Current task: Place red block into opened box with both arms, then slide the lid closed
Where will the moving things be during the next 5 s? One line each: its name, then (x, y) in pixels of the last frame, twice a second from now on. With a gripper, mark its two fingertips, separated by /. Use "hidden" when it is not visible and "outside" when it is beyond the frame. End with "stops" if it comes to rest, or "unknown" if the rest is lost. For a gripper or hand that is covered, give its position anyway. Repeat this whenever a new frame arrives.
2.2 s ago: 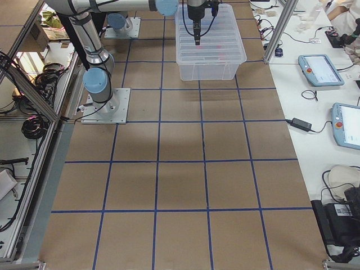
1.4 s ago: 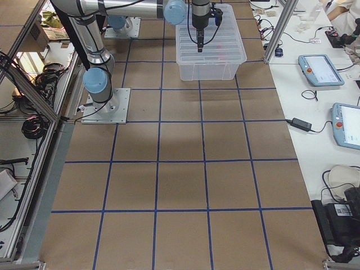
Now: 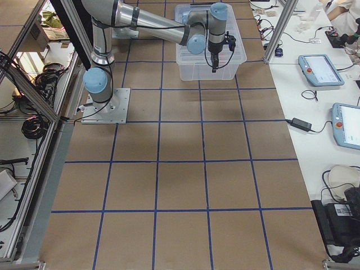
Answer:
clear plastic box lid: (209, 33) (210, 40) (211, 48) (212, 52) (212, 54) stops
robot's left gripper: outside outside outside (194, 2)/(199, 7) (192, 8)/(198, 13) (192, 13)/(198, 18) (192, 17)/(196, 19) (196, 10)/(198, 12) outside outside outside
robot's right gripper: (213, 62)/(214, 73) (215, 70)/(217, 81) (217, 82)/(219, 94) (217, 88)/(219, 101) (217, 90)/(219, 103) (221, 85)/(223, 98) (216, 65)/(217, 79) (209, 49)/(209, 62) (203, 33)/(202, 43) stops

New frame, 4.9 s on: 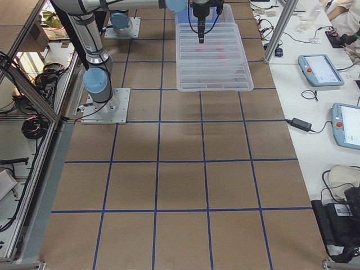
robot's left gripper: outside (205, 9)/(205, 11) (201, 19)/(201, 21) (200, 25)/(200, 27) (198, 29)/(199, 31) (198, 31)/(198, 33) (198, 30)/(198, 34) (202, 21)/(202, 27) (205, 3)/(205, 10) outside outside
robot's right gripper: (202, 32)/(202, 42) (202, 32)/(202, 43) (202, 33)/(202, 43) (202, 33)/(203, 44) (202, 33)/(203, 44) (202, 33)/(204, 43) (203, 33)/(204, 43) (203, 33)/(204, 43) (203, 33)/(204, 43) (203, 33)/(205, 44) (209, 48)/(210, 59)

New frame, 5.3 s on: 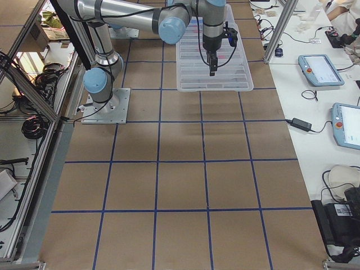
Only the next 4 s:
clear plastic box lid: (212, 57) (212, 57) (211, 52) (211, 47) (210, 42) (210, 38) (209, 35) stops
robot's right gripper: (210, 65)/(213, 78) (209, 94)/(211, 108) (209, 93)/(211, 107) (210, 82)/(212, 95) (209, 72)/(211, 84) (209, 64)/(210, 76) (211, 61)/(212, 73) (206, 42)/(207, 54) (198, 34)/(198, 45)

